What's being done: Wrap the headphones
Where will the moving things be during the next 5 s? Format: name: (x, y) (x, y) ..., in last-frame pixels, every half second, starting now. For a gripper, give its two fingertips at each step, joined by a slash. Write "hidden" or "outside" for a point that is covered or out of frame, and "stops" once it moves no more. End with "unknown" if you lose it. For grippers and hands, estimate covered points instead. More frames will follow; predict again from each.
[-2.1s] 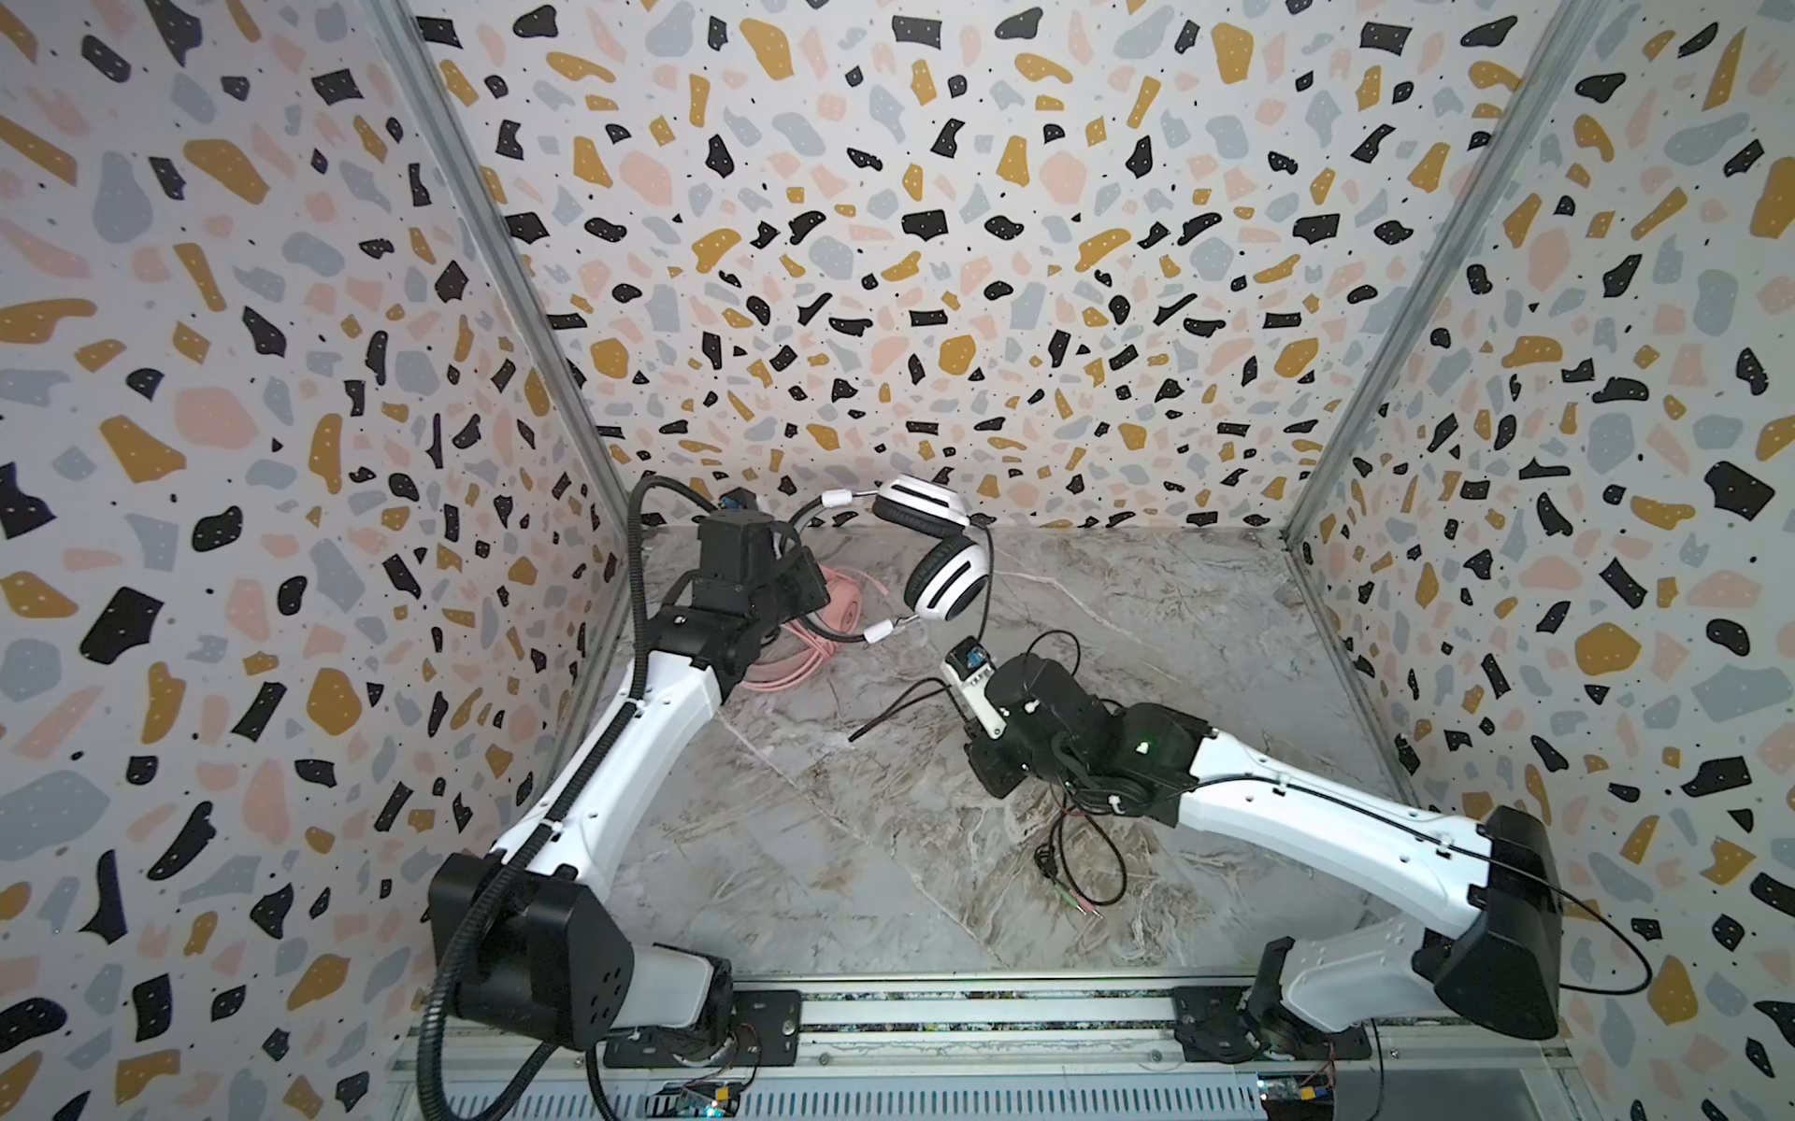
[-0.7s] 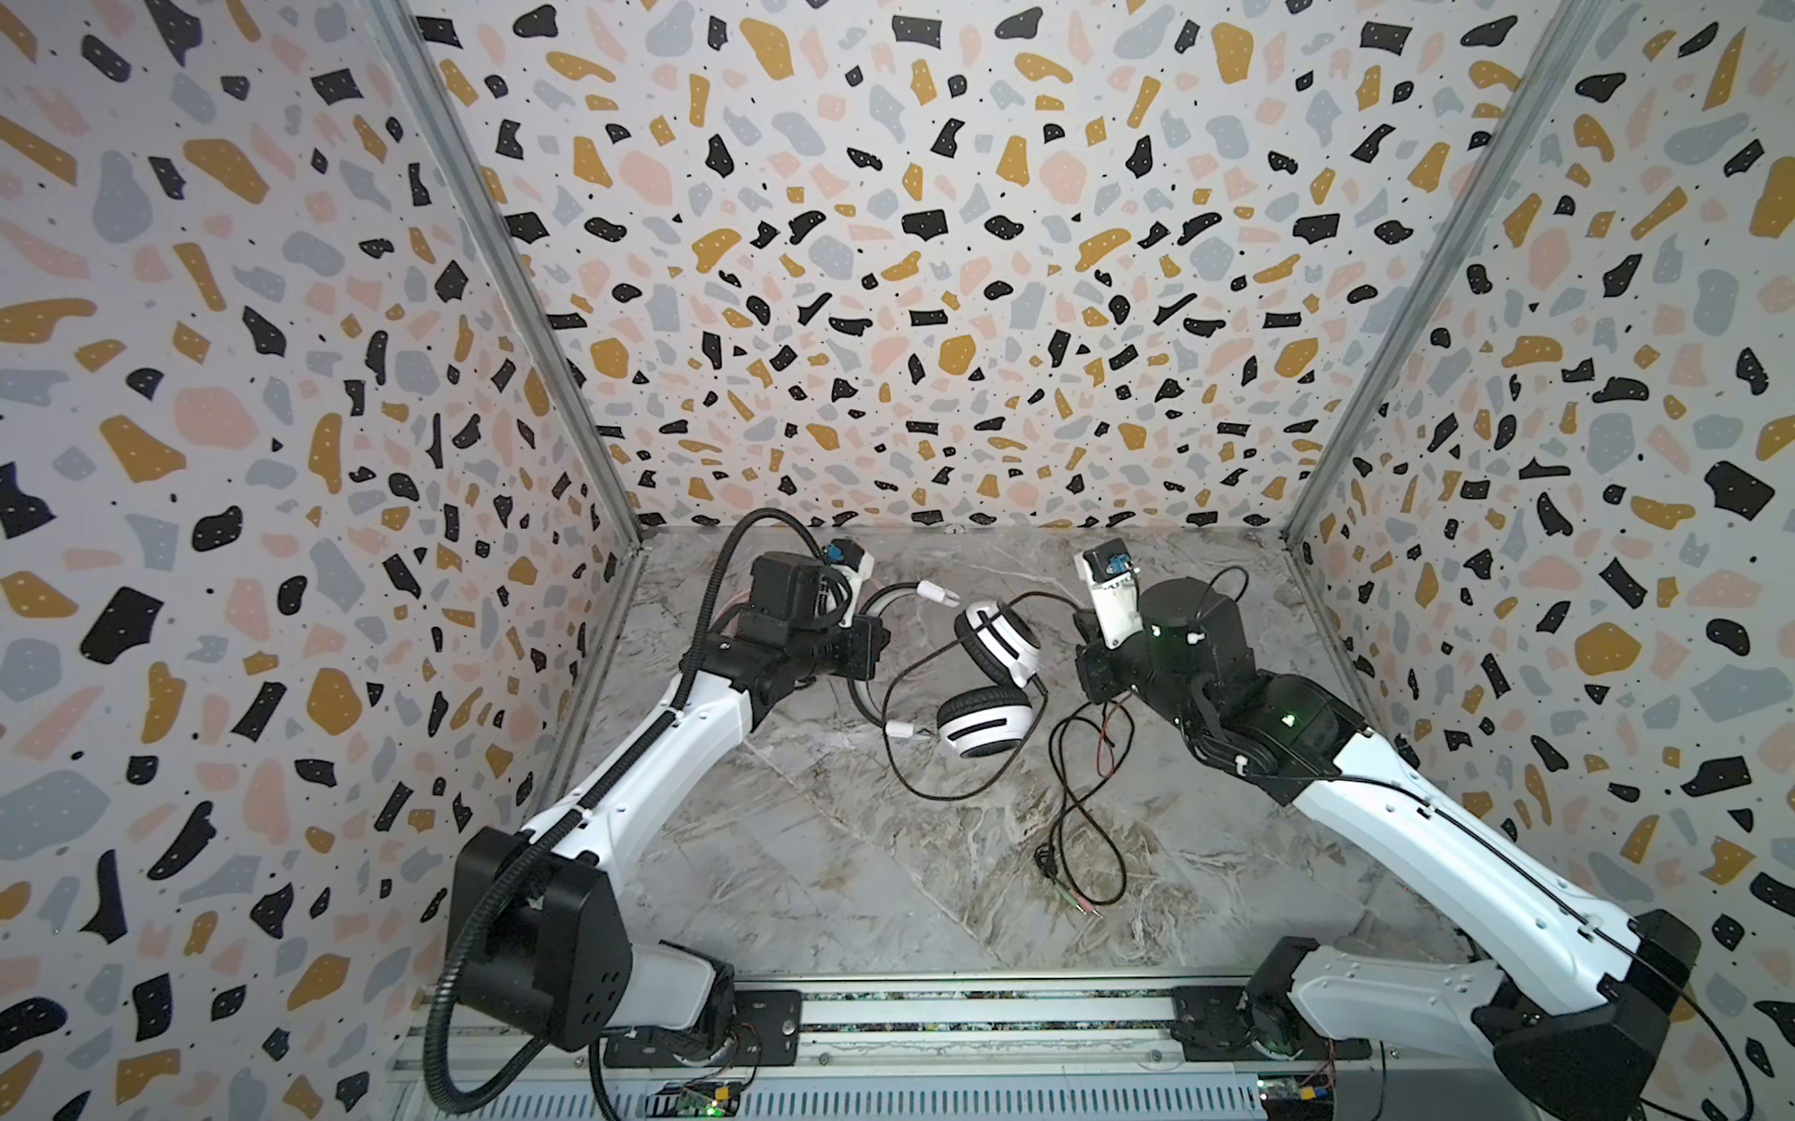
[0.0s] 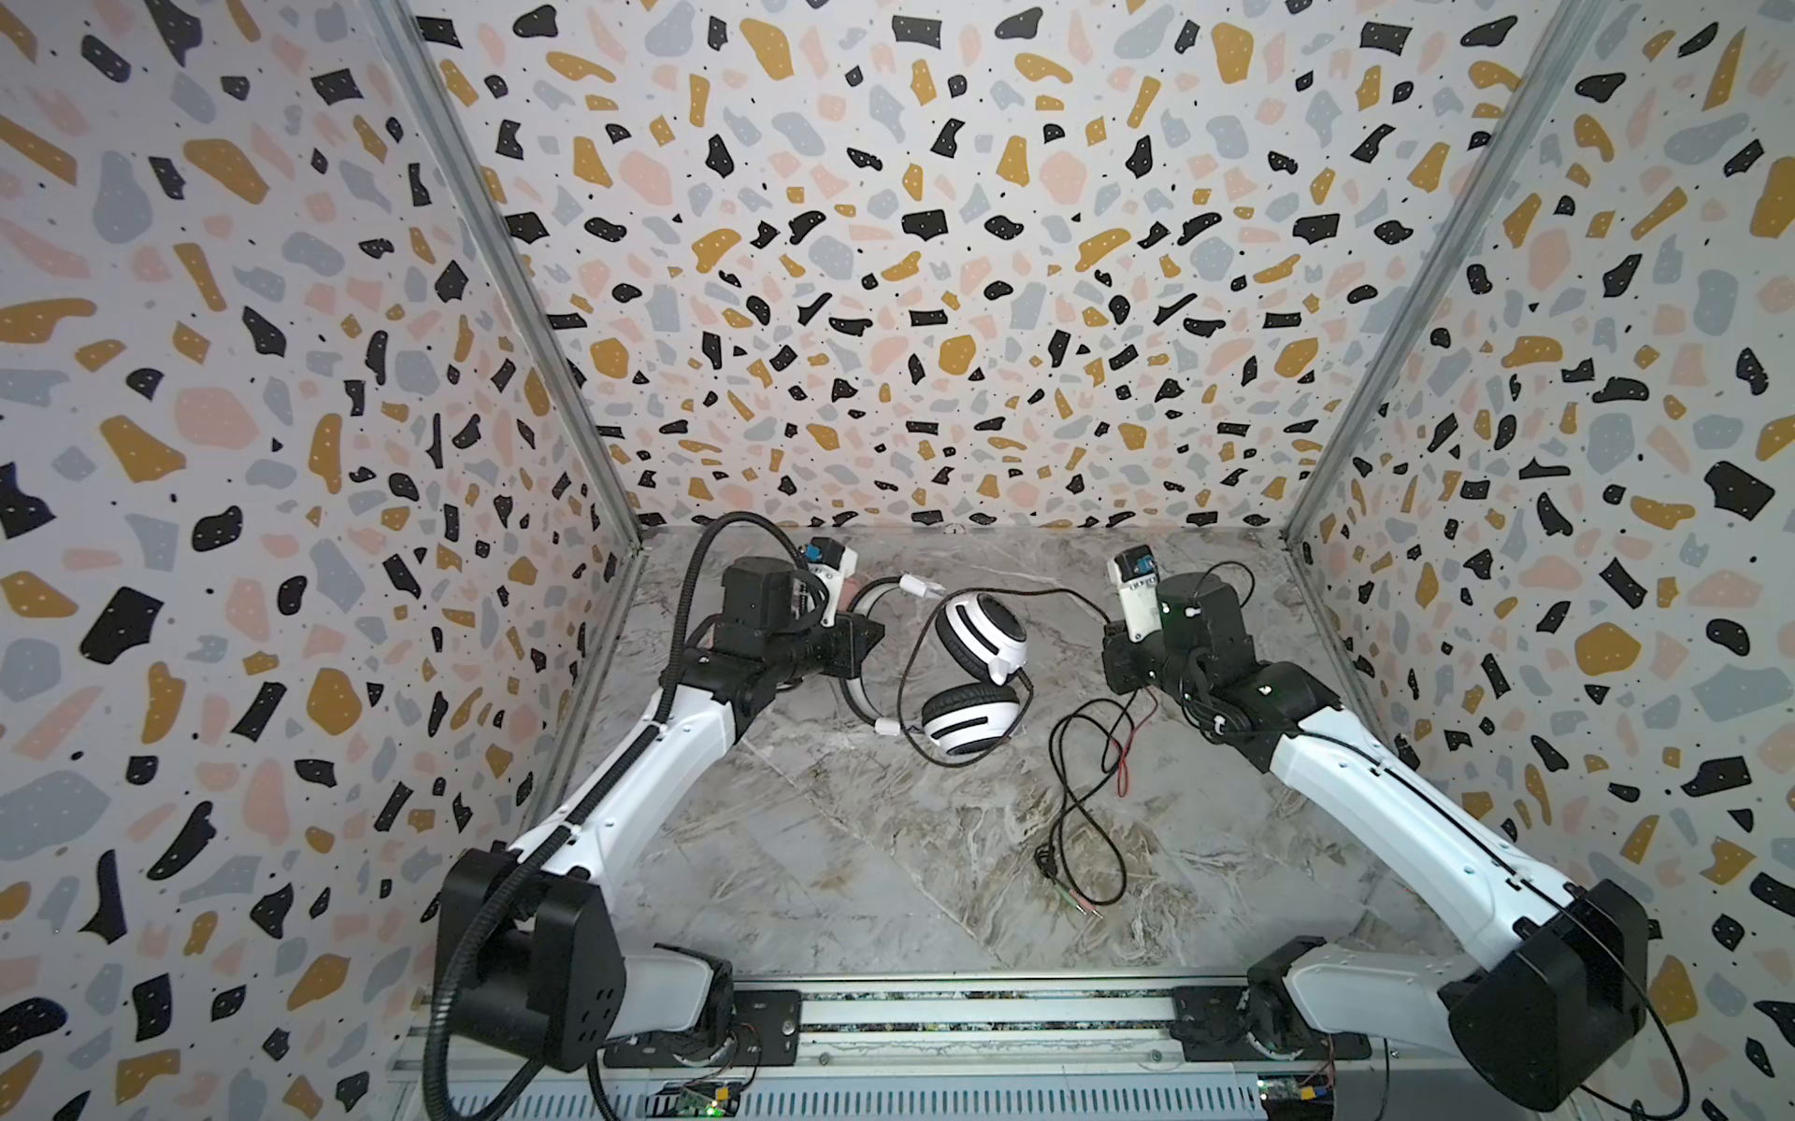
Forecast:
white and black wired headphones: (948, 667) (937, 642) (931, 636) (917, 633) (909, 608) (892, 544) (875, 467) (862, 456) (850, 461) (843, 493) (839, 531)
robot's left gripper: (881, 630)/(883, 631) (870, 605)/(873, 606) (866, 598)/(869, 598) (861, 583)/(864, 583) (847, 560)/(850, 560) (834, 518)/(836, 518) (831, 452)/(833, 451) (817, 436)/(819, 434) (769, 498)/(772, 495) (783, 528)/(786, 526) (717, 539)/(720, 537)
robot's right gripper: (1108, 630)/(1109, 629) (1077, 687)/(1078, 686) (1052, 717)/(1053, 717) (1038, 722)/(1040, 722) (1003, 731)/(1006, 730) (981, 733)/(991, 728) (975, 746)/(981, 742) (981, 786)/(981, 785) (1022, 822)/(1023, 822) (1096, 792)/(1097, 792) (1073, 814)/(1073, 814)

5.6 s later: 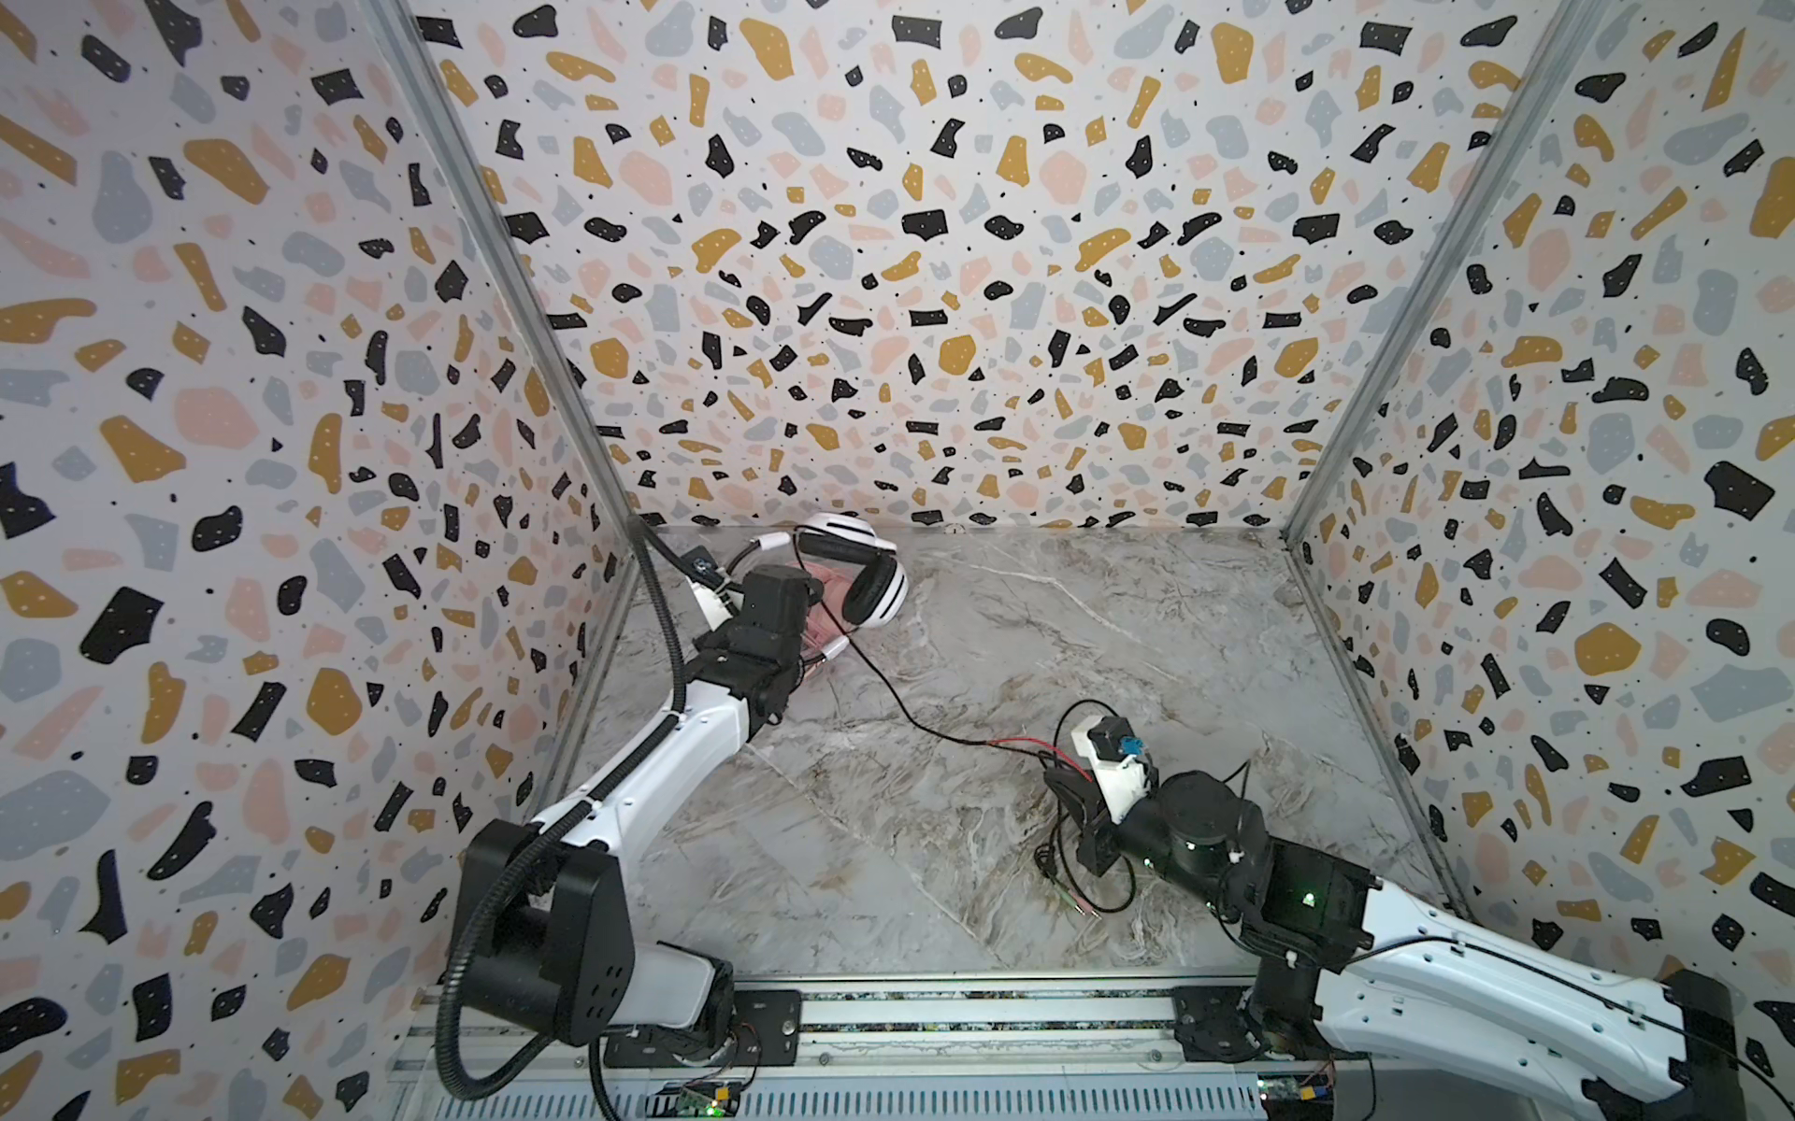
white and black wired headphones: (833, 577) (919, 658) (987, 757) (1000, 824) (1008, 834) (1016, 826) (1012, 712) (975, 613) (933, 555) (907, 565) (923, 600)
robot's left gripper: (723, 614)/(726, 612) (774, 630)/(778, 629) (896, 700)/(899, 702) (910, 747)/(914, 749) (932, 766)/(935, 769) (937, 722)/(940, 724) (924, 641)/(927, 642) (890, 578)/(892, 577) (845, 543)/(848, 541) (793, 583)/(797, 581) (796, 607)/(800, 605)
robot's right gripper: (1046, 775)/(1047, 775) (1126, 666)/(1126, 666) (1149, 596)/(1149, 595) (1163, 583)/(1163, 583) (1118, 643)/(1118, 643) (1083, 709)/(1084, 709) (1029, 729)/(1030, 728) (1015, 750)/(1016, 750) (1010, 760)/(1011, 760) (1019, 791)/(1019, 791) (1008, 775)/(1009, 774)

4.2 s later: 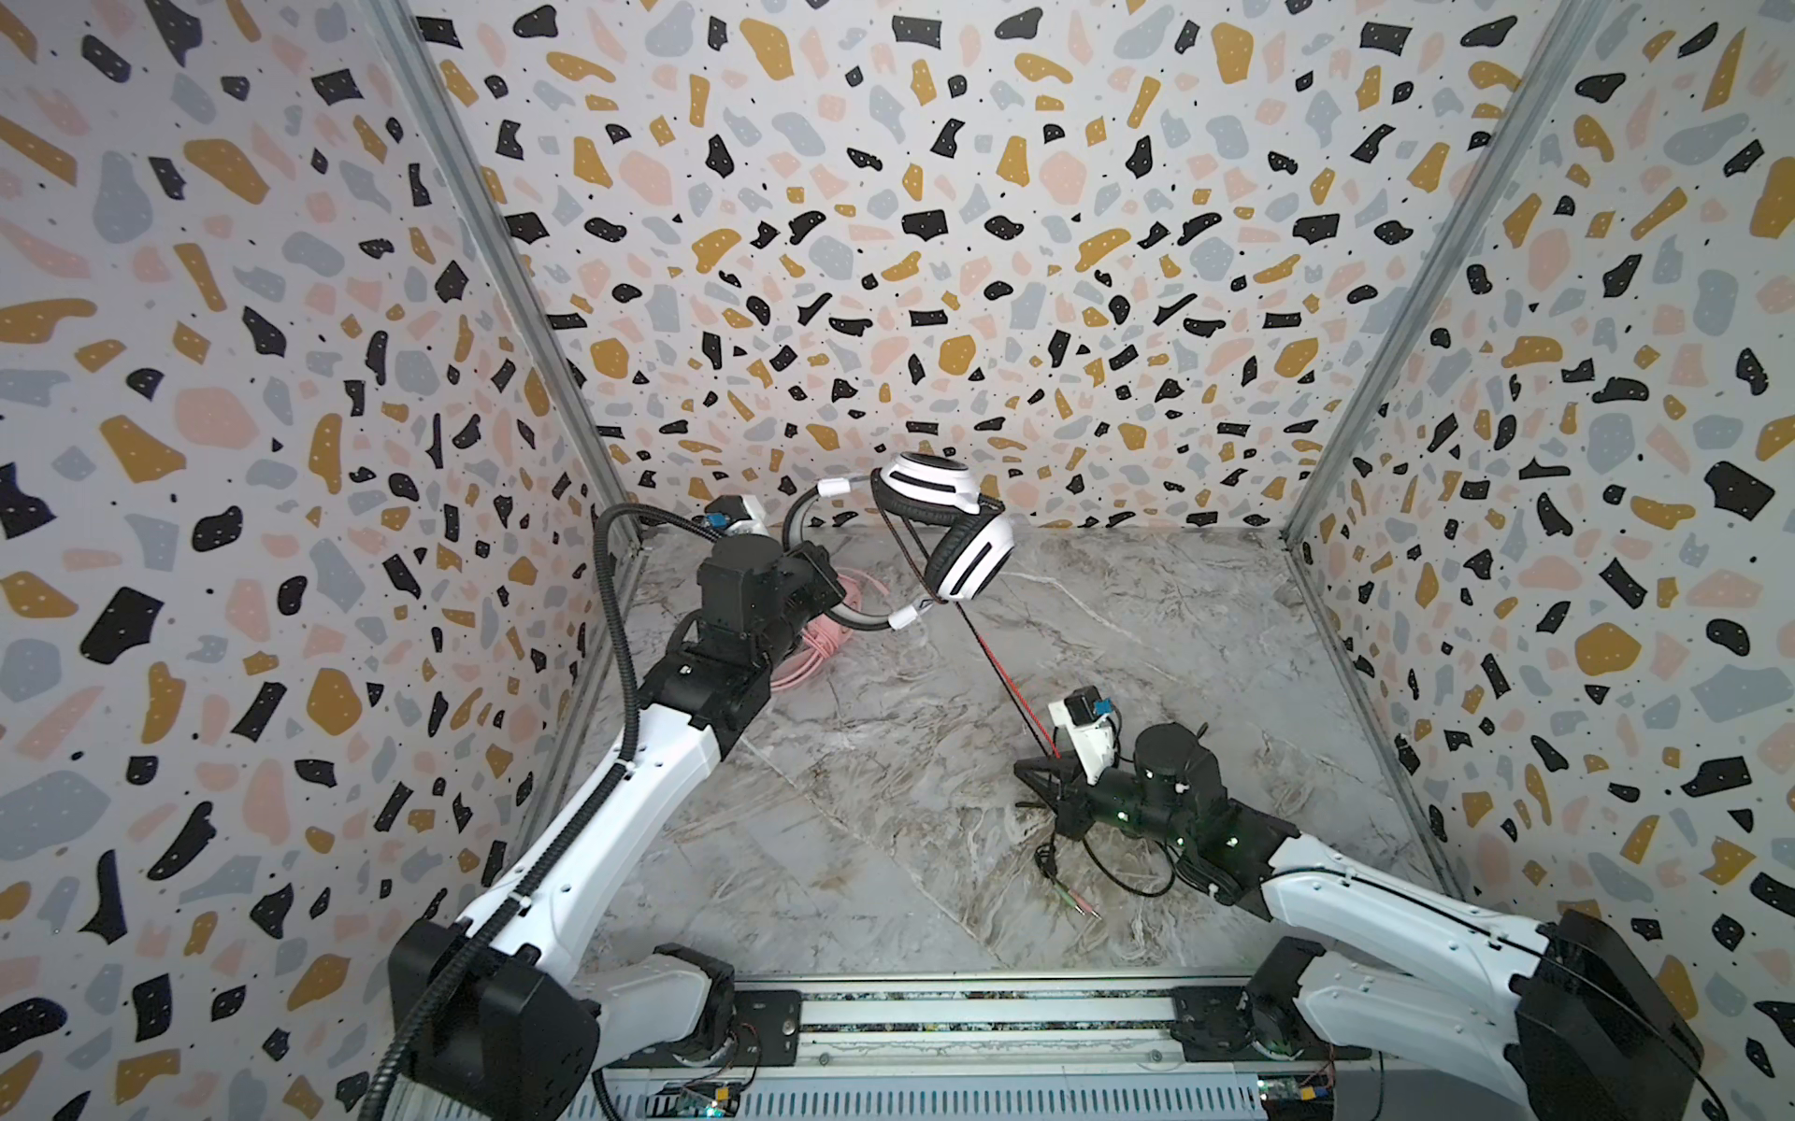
white and black wired headphones: (917, 538) (900, 583) (938, 611) (997, 648) (1019, 671) (1032, 698) (1046, 729) (1055, 743) (1041, 712) (1035, 701) (989, 643)
robot's left gripper: (819, 552)/(823, 550) (789, 596)/(792, 594) (820, 607)/(823, 606) (894, 608)/(898, 609) (922, 622)/(926, 623) (964, 626)/(967, 628) (998, 644)/(1001, 647) (1003, 640)/(1005, 642) (992, 624)/(995, 626) (984, 614)/(987, 616) (919, 579)/(922, 580)
robot's right gripper: (1015, 770)/(1016, 769) (1015, 797)/(1016, 797) (1010, 726)/(1011, 726) (1062, 651)/(1063, 650) (1087, 627)/(1088, 626) (1097, 603)/(1100, 601) (1075, 645)/(1081, 641) (1039, 667)/(1045, 664) (988, 679)/(995, 675) (947, 678)/(953, 674) (970, 704)/(972, 703)

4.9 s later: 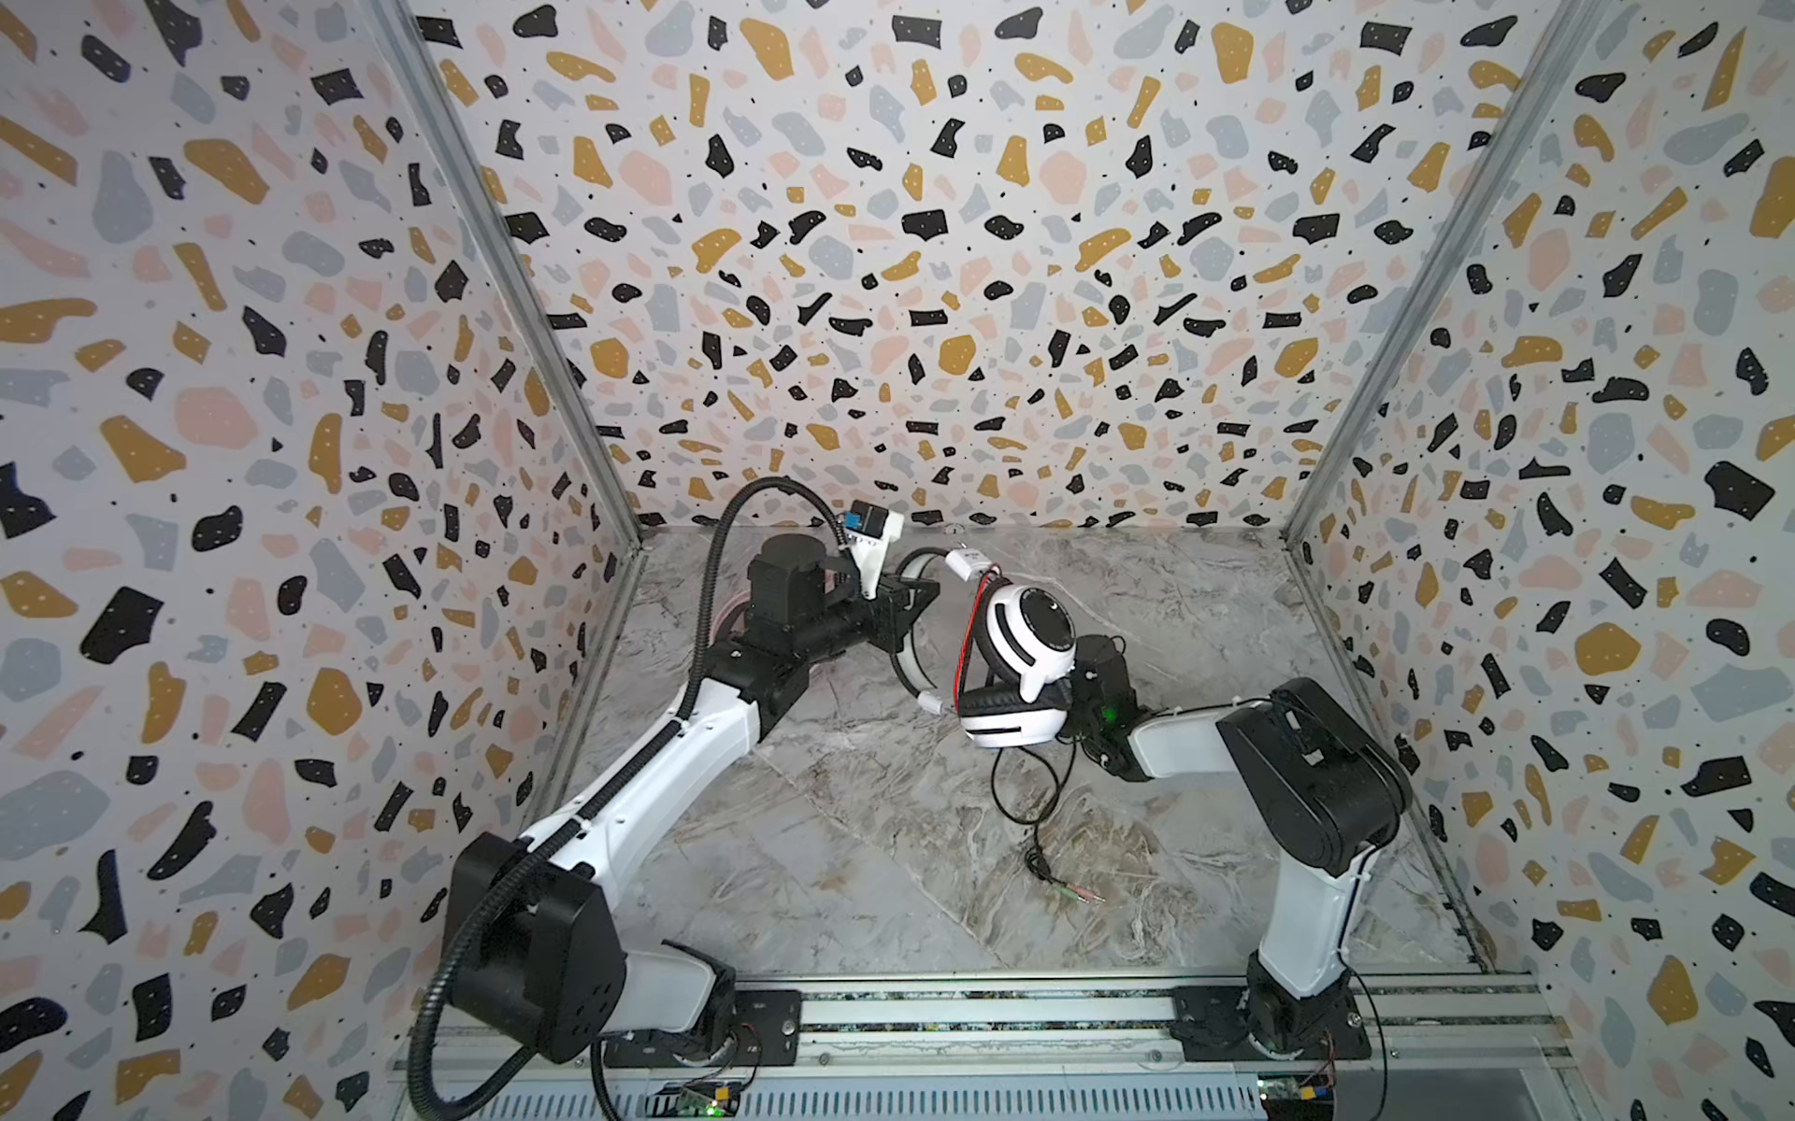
white and black wired headphones: (999, 653) (948, 605) (910, 579) (874, 573) (838, 575) (825, 584) (853, 591) (929, 618) (1002, 680) (1019, 694) (1026, 711)
robot's left gripper: (937, 588)/(940, 589) (861, 563)/(864, 563) (809, 563)/(813, 562) (768, 574)/(772, 572) (726, 587)/(730, 585) (709, 610)/(713, 608) (714, 607)/(718, 604) (810, 595)/(814, 595) (920, 621)/(923, 622) (959, 631)/(962, 633) (955, 628)/(958, 630)
robot's right gripper: (967, 698)/(969, 697) (960, 734)/(962, 733) (950, 765)/(953, 763) (949, 776)/(952, 773) (941, 774)/(944, 771) (950, 758)/(953, 755) (960, 707)/(964, 703) (970, 645)/(975, 640) (1008, 613)/(1013, 609) (1055, 585)/(1060, 582) (1057, 597)/(1063, 594)

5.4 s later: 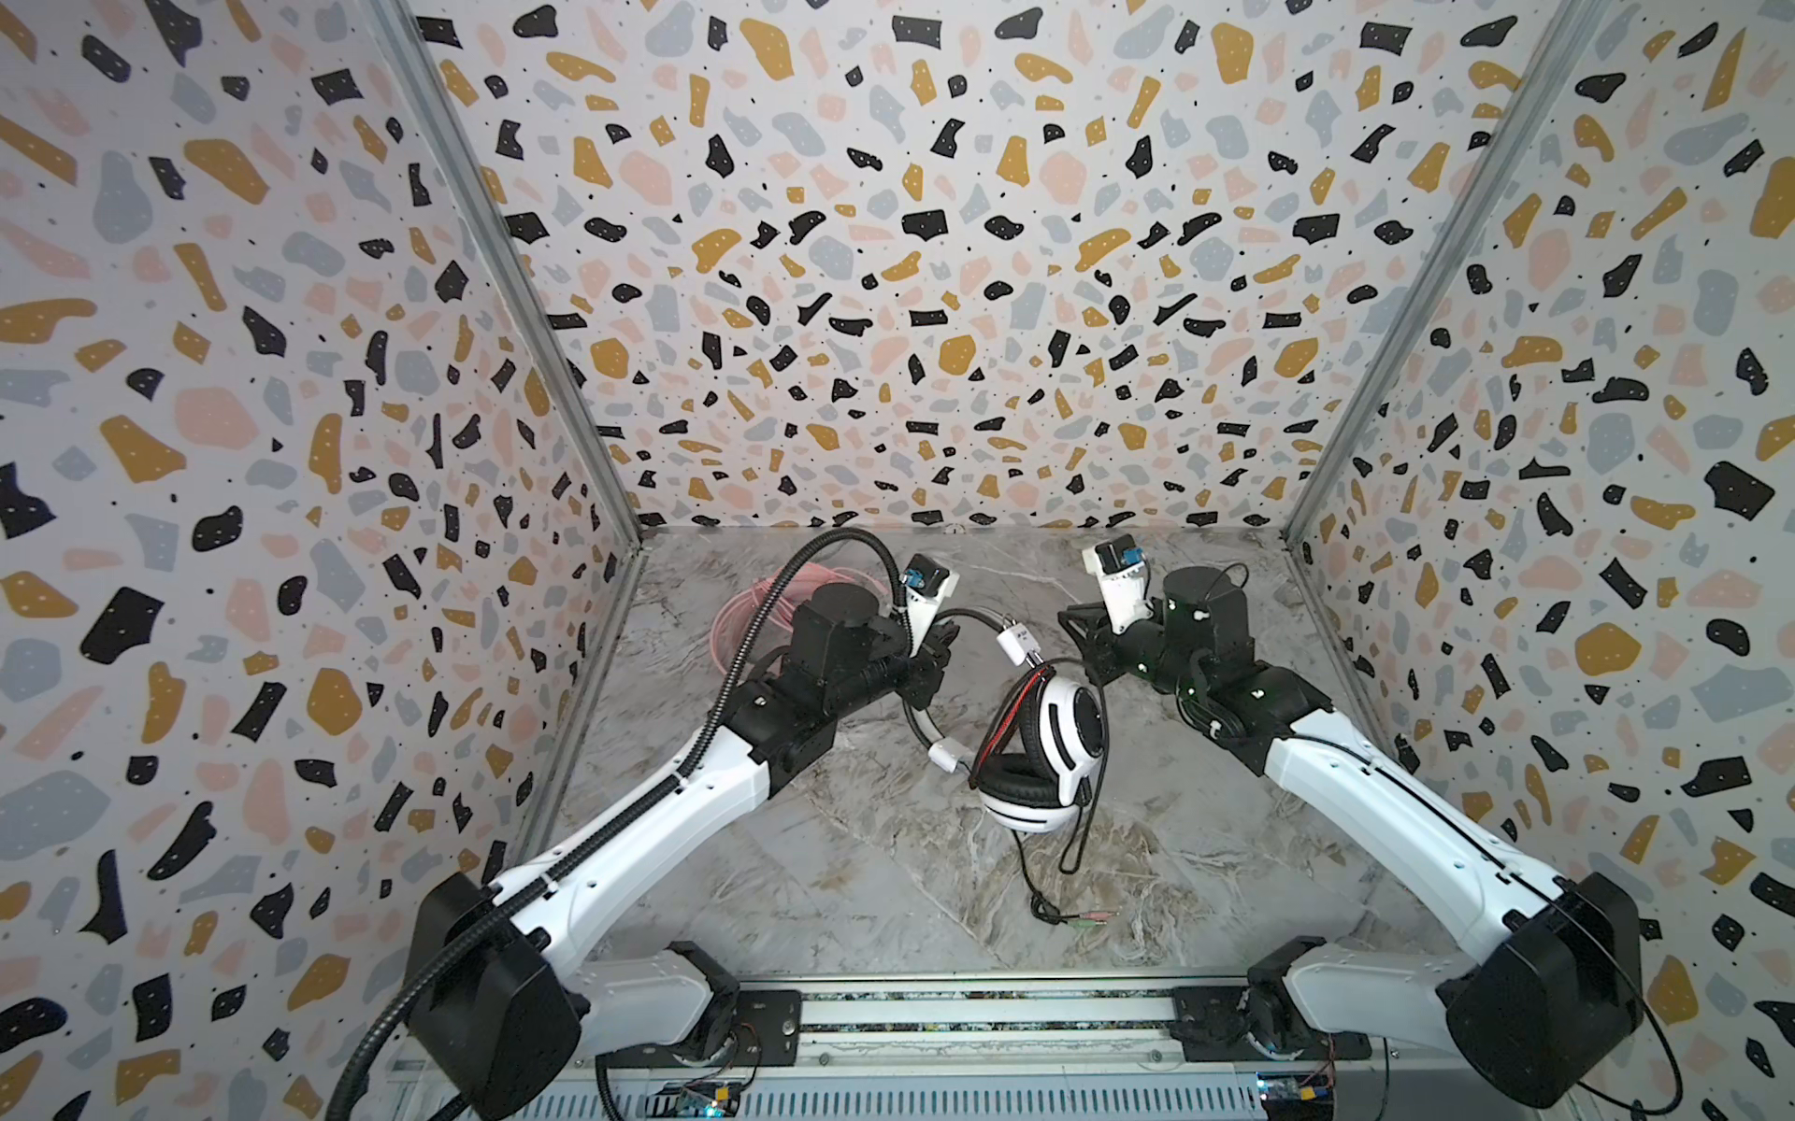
white and black wired headphones: (1024, 731) (1014, 713) (991, 681) (961, 615) (944, 562) (940, 546) (933, 529) (924, 512) (878, 510) (872, 588) (921, 648)
robot's left gripper: (954, 628)/(957, 630) (945, 610)/(948, 613) (921, 600)/(924, 602) (858, 563)/(862, 564) (834, 491)/(838, 491) (835, 499)/(839, 500) (828, 473)/(832, 473) (812, 469)/(816, 469) (734, 517)/(738, 515) (763, 596)/(767, 595) (809, 623)/(813, 622)
robot's right gripper: (1057, 617)/(1065, 613) (1057, 636)/(1065, 632) (1092, 714)/(1117, 707) (1015, 802)/(1050, 779) (952, 839)/(985, 803) (979, 802)/(1018, 773) (922, 793)/(953, 767) (957, 789)/(957, 789) (1004, 838)/(1004, 837) (1043, 757)/(1043, 756) (1066, 693)/(1067, 692)

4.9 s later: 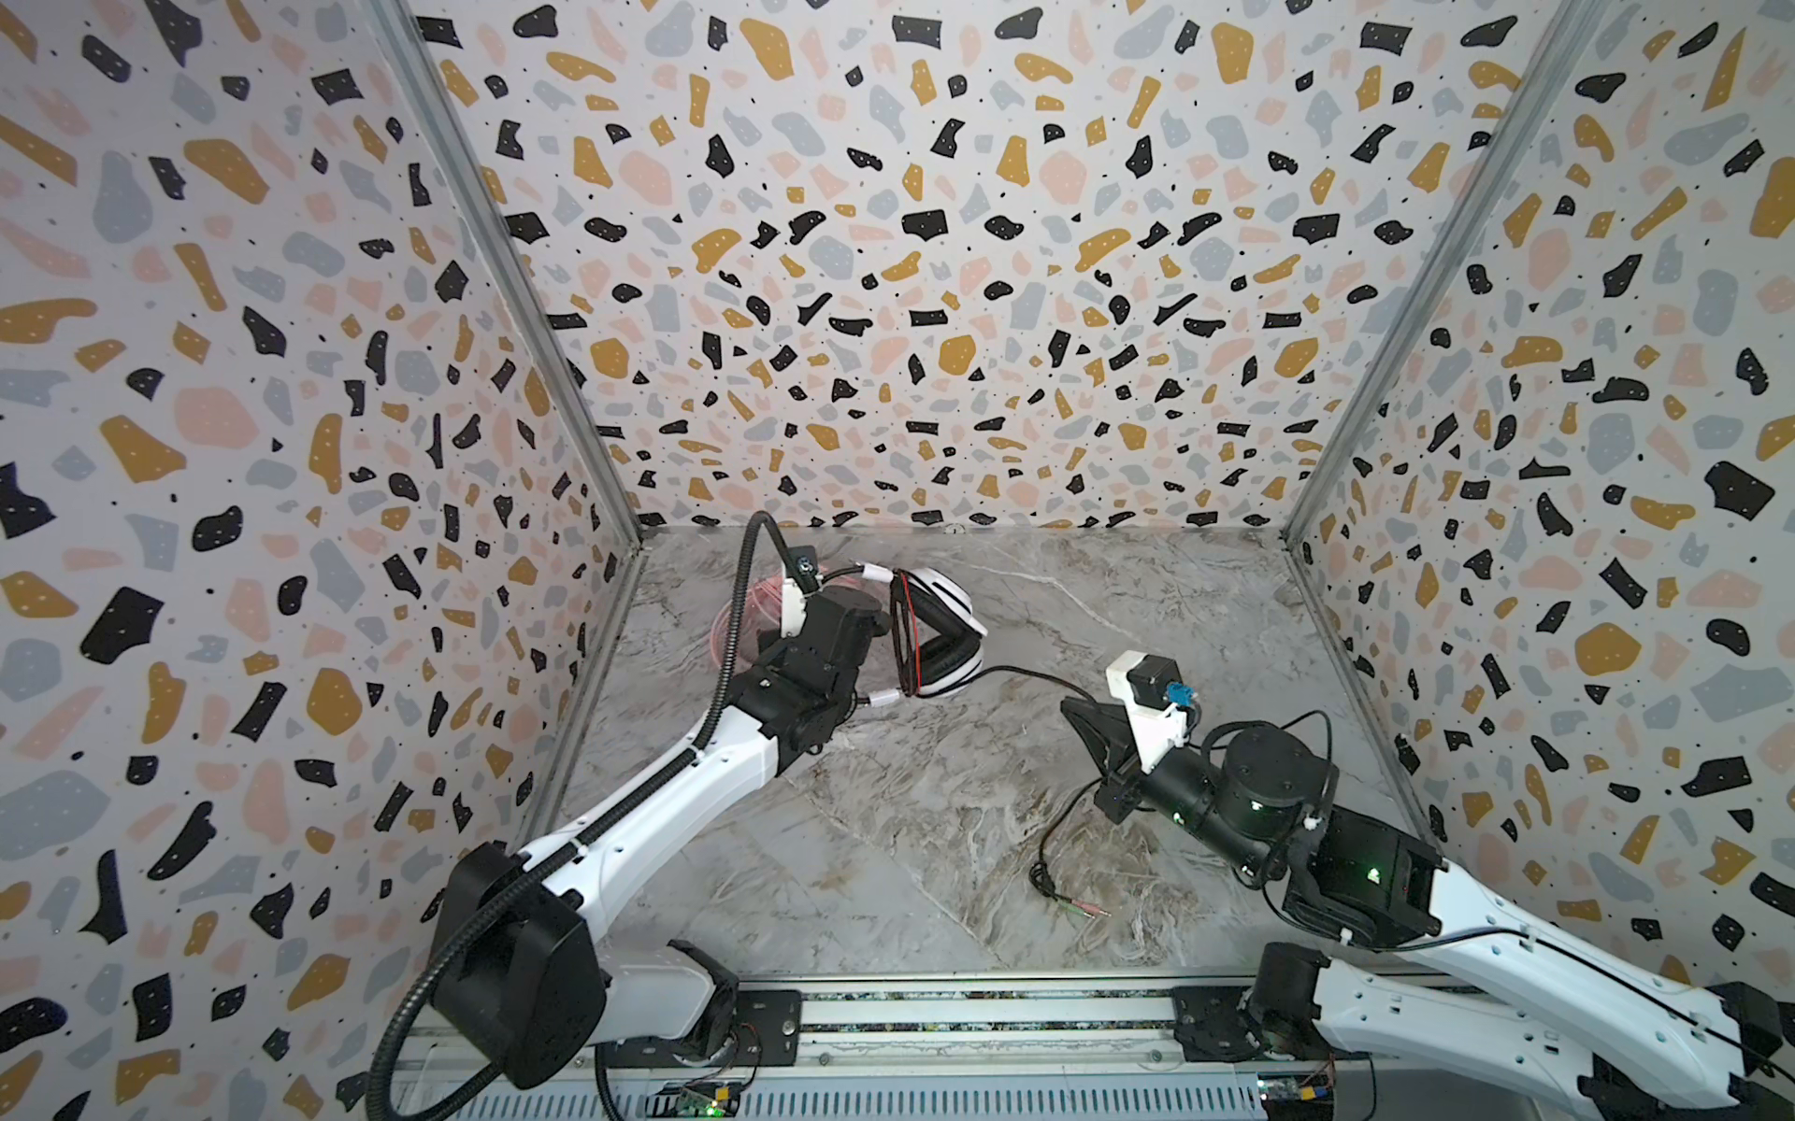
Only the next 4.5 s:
white and black wired headphones: (909, 633) (999, 743) (1005, 821) (1019, 824) (1038, 807) (1035, 790) (1022, 751) (986, 623) (916, 545) (888, 553)
robot's left gripper: (794, 617)/(799, 617) (901, 676)/(904, 677) (929, 732)/(932, 734) (948, 727)/(951, 729) (981, 696)/(983, 698) (979, 685)/(981, 687) (964, 638)/(967, 640) (893, 552)/(897, 552) (798, 515)/(801, 513) (768, 563)/(772, 562)
robot's right gripper: (1061, 706)/(1063, 705) (1065, 656)/(1067, 655) (1086, 625)/(1087, 624) (1057, 705)/(1058, 705) (1012, 732)/(1015, 729) (975, 756)/(977, 753) (964, 768)/(967, 765) (972, 797)/(974, 795) (977, 827)/(978, 825) (998, 826)/(999, 824)

